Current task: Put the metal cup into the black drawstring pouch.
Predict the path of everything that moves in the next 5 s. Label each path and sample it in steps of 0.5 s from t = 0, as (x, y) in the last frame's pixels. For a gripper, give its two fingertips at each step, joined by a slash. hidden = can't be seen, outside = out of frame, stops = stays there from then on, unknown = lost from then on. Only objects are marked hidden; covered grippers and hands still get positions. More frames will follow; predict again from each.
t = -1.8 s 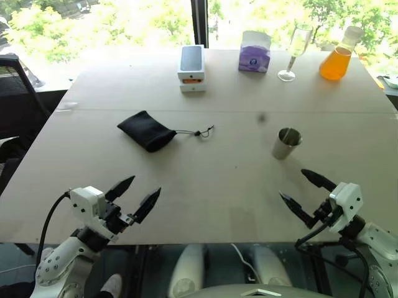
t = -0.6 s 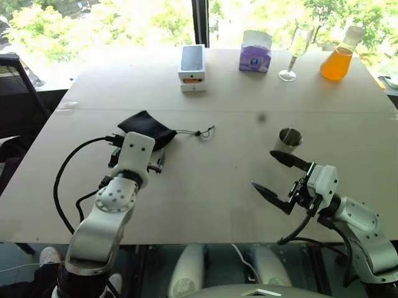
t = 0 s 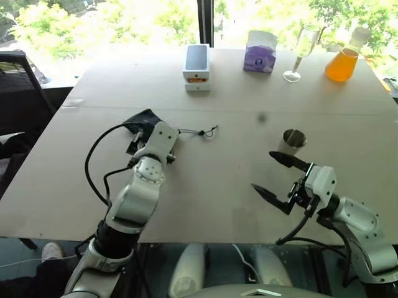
black drawstring pouch: (150, 130) (150, 130) (153, 131) (160, 133) (188, 140) (200, 142) (205, 143) (206, 143) (206, 143) (206, 142) (205, 139)
metal cup: (291, 144) (291, 144) (291, 144) (291, 144) (291, 144) (291, 144) hidden (262, 148) (244, 147) (231, 146) (225, 145)
left gripper: (148, 133)/(172, 140) (157, 132)/(172, 140) (160, 133)/(170, 139) (165, 134)/(172, 138) (198, 145)/(200, 150) (212, 145)/(213, 150) (218, 146)/(218, 151) (218, 146)/(219, 151) (219, 145)/(219, 150) (219, 142)/(220, 147) (220, 140)/(220, 145)
right gripper: (269, 152)/(251, 183) (271, 153)/(253, 183) (272, 153)/(253, 182) (273, 149)/(252, 178) (278, 133)/(258, 162) (284, 134)/(268, 159) (285, 141)/(275, 159) (264, 147)/(258, 157) (233, 146)/(229, 152) (220, 144)/(216, 150) (214, 142)/(210, 148)

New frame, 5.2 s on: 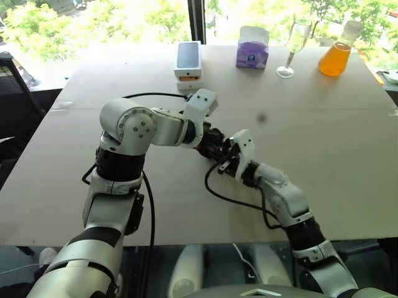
black drawstring pouch: (205, 137) (209, 123) (214, 113) (214, 111) (210, 109) (207, 110) (203, 111) (200, 113) (200, 113) (200, 114) (202, 110)
metal cup: (221, 144) (227, 132) (232, 119) (231, 113) (228, 107) (224, 113) (221, 119) hidden hidden hidden hidden
left gripper: (221, 140)/(220, 144) (226, 130)/(226, 134) (230, 124)/(231, 128) (229, 119)/(231, 122) (225, 112)/(227, 116) (225, 111)/(227, 115) (225, 110)/(226, 114) (221, 111)/(223, 114) (220, 111)/(222, 115) (220, 112)/(221, 115) (221, 108)/(223, 111)
right gripper: (210, 142)/(206, 147) (218, 132)/(214, 137) (224, 119)/(220, 124) (223, 115)/(218, 119) (220, 110)/(215, 115) (215, 115)/(211, 120) (211, 119)/(207, 124) (206, 122)/(202, 127) (204, 122)/(200, 127) (201, 122)/(198, 127) (207, 118)/(203, 123)

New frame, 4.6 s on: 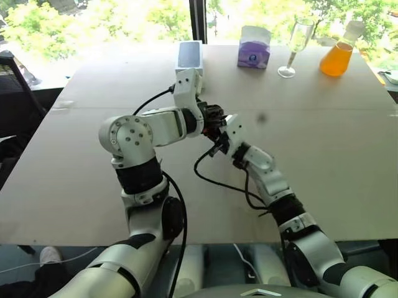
black drawstring pouch: (201, 114) (202, 108) (202, 103) (201, 100) (199, 101) (198, 102) (196, 113) (184, 130) (185, 127) (181, 128) (179, 139)
metal cup: hidden hidden hidden (221, 110) (211, 114) hidden hidden (204, 137) (206, 136) (204, 135) hidden
left gripper: (221, 111)/(223, 114) (221, 107)/(223, 110) (220, 104)/(223, 106) (220, 99)/(222, 101) (218, 96)/(220, 98) (220, 101)/(224, 103) (214, 110)/(218, 112) (201, 128)/(204, 130) (205, 127)/(207, 129) (204, 127)/(207, 129) (202, 136)/(205, 137)
right gripper: (203, 122)/(200, 127) (207, 117)/(204, 122) (211, 113)/(208, 118) (212, 111)/(208, 116) (200, 115)/(196, 120) (198, 113)/(194, 118) (193, 123)/(189, 129) (192, 142)/(189, 148) (194, 141)/(191, 147) (192, 141)/(189, 148) (185, 147)/(183, 154)

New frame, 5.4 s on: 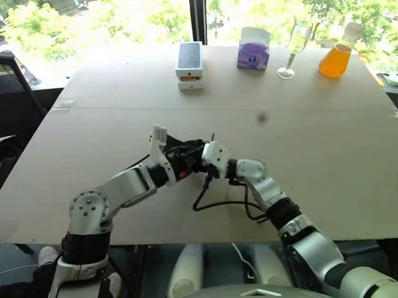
black drawstring pouch: (183, 151) (181, 155) (176, 147) (175, 147) (173, 145) (175, 144) (177, 144) (180, 145) (182, 139) (182, 136) (175, 144)
metal cup: hidden (210, 148) (203, 136) (212, 144) (223, 153) (233, 157) (240, 160) (243, 160) (225, 150) (211, 144) (200, 153)
left gripper: (202, 145)/(205, 146) (199, 143)/(201, 145) (185, 138)/(187, 140) (187, 140)/(189, 142) (185, 140)/(187, 142) (187, 140)/(189, 142) (189, 140)/(191, 142) (193, 142)/(195, 143) (194, 135)/(196, 138) (193, 130)/(195, 133) (187, 145)/(188, 148)
right gripper: (184, 155)/(183, 163) (190, 155)/(189, 171) (193, 147)/(190, 157) (201, 149)/(198, 156) (212, 155)/(209, 161) (224, 159)/(221, 165) (232, 162)/(229, 168) (239, 163)/(236, 168) (223, 155)/(219, 160) (210, 150)/(207, 155) (193, 156)/(190, 161)

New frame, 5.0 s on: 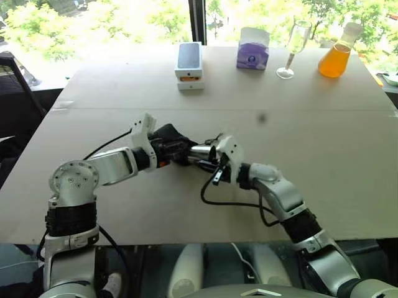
black drawstring pouch: (175, 144) (167, 151) (164, 144) (160, 142) (157, 141) (160, 135) (159, 131) (161, 127) (173, 124) (178, 112) (180, 115)
metal cup: (200, 153) (186, 143) (191, 150) (183, 156) (181, 156) (187, 145) (184, 144) (188, 138) (188, 134) hidden hidden
left gripper: (187, 145)/(188, 148) (183, 156)/(185, 160) (181, 147)/(182, 151) (177, 145)/(178, 149) (175, 144)/(177, 149) (175, 147)/(180, 152) (178, 140)/(182, 144) (179, 133)/(182, 137) (194, 125)/(197, 127) (205, 114)/(208, 116) (206, 114)/(210, 117)
right gripper: (193, 156)/(190, 161) (183, 149)/(180, 154) (186, 155)/(182, 160) (179, 161)/(176, 166) (176, 162)/(173, 167) (184, 151)/(181, 156) (181, 151)/(179, 156) (186, 145)/(183, 150) (185, 141)/(183, 147) (184, 125)/(181, 130) (186, 125)/(183, 131)

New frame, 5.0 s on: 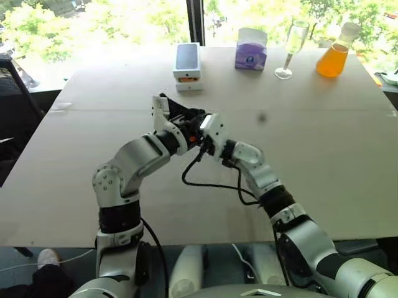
black drawstring pouch: (180, 115) (186, 133) (193, 143) (196, 137) (195, 132) (193, 138) (202, 142) (224, 145) (227, 144) (226, 144) (229, 145)
left gripper: (206, 114)/(210, 117) (211, 122)/(215, 124) (205, 128)/(208, 130) (200, 125)/(204, 127) (193, 118)/(197, 120) (195, 125)/(198, 127) (203, 131)/(206, 133) (213, 103)/(228, 107) (225, 98)/(237, 102) (232, 99)/(239, 101) (231, 101)/(241, 105)
right gripper: (186, 125)/(183, 131) (183, 138)/(182, 146) (207, 141)/(205, 163) (217, 133)/(210, 156) (221, 120)/(209, 137) (215, 113)/(211, 125) (241, 94)/(239, 101) (236, 75)/(236, 81) (229, 80)/(229, 85) (227, 85)/(227, 90) (227, 90)/(228, 94)

